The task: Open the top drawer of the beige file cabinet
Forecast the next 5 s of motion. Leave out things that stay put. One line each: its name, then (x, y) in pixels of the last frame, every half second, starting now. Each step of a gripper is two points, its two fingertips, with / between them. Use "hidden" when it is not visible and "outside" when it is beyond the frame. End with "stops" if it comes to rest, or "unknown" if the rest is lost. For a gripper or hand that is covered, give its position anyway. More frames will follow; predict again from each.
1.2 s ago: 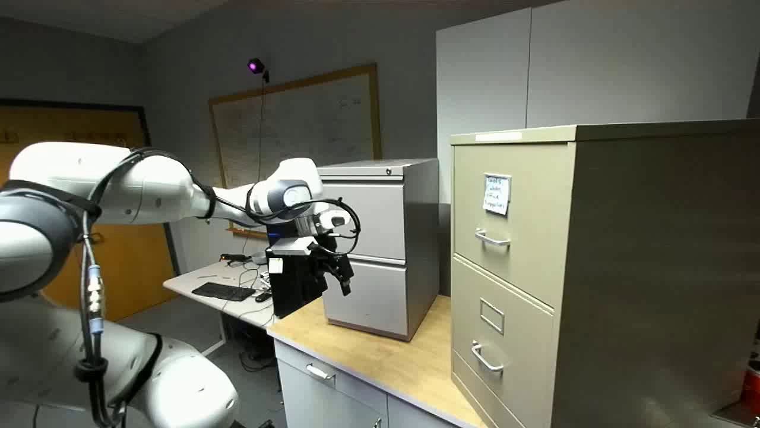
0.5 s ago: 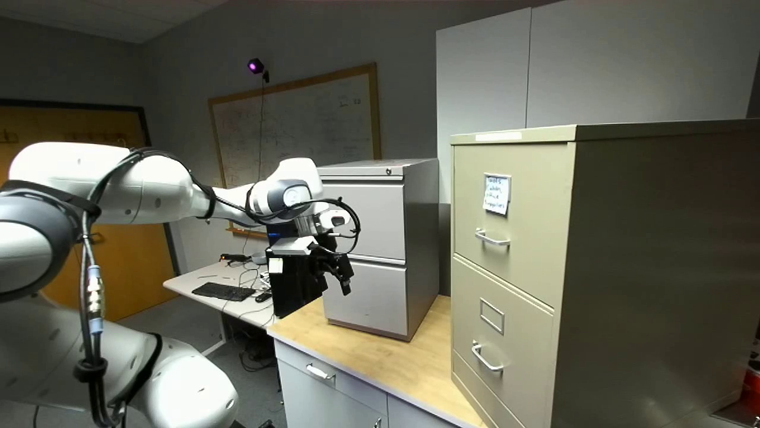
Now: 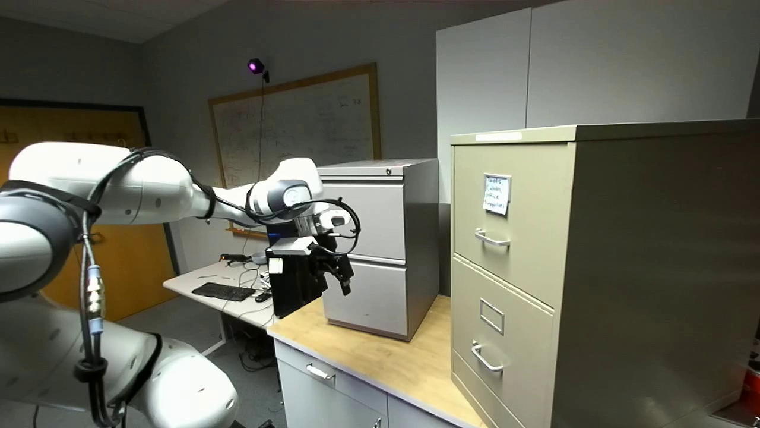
gripper: (347, 293)/(326, 289) (360, 282)/(341, 280) (387, 254)/(374, 248) (423, 234)/(412, 220) (450, 235)/(442, 212) (466, 235)/(461, 205) (475, 245)/(474, 212) (485, 251)/(487, 215) (487, 251)/(489, 215) (495, 249)/(494, 218) (504, 250)/(504, 240)

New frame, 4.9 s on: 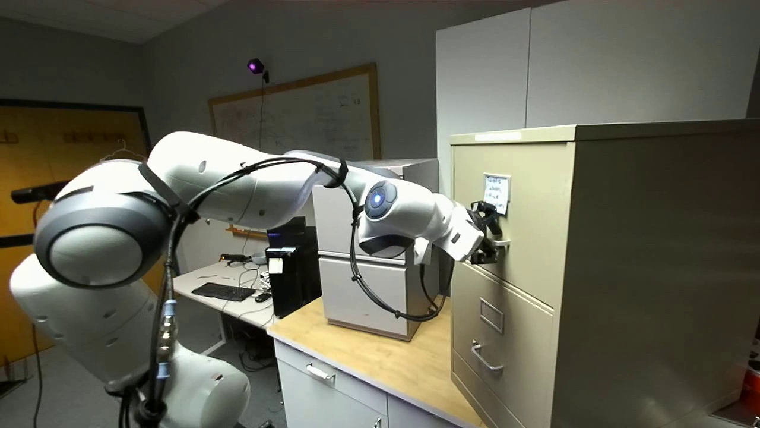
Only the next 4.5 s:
beige file drawer with paper note: (508, 216) (508, 216) (505, 216) (501, 217) (494, 220) (486, 224) (475, 227) (470, 228) stops
gripper: (503, 249)/(503, 234) (499, 247)/(499, 247) (487, 240)/(487, 240) (479, 240)/(479, 240) (467, 242)/(467, 242) (452, 244)/(452, 244) (430, 248)/(430, 248) (421, 250)/(421, 250) stops

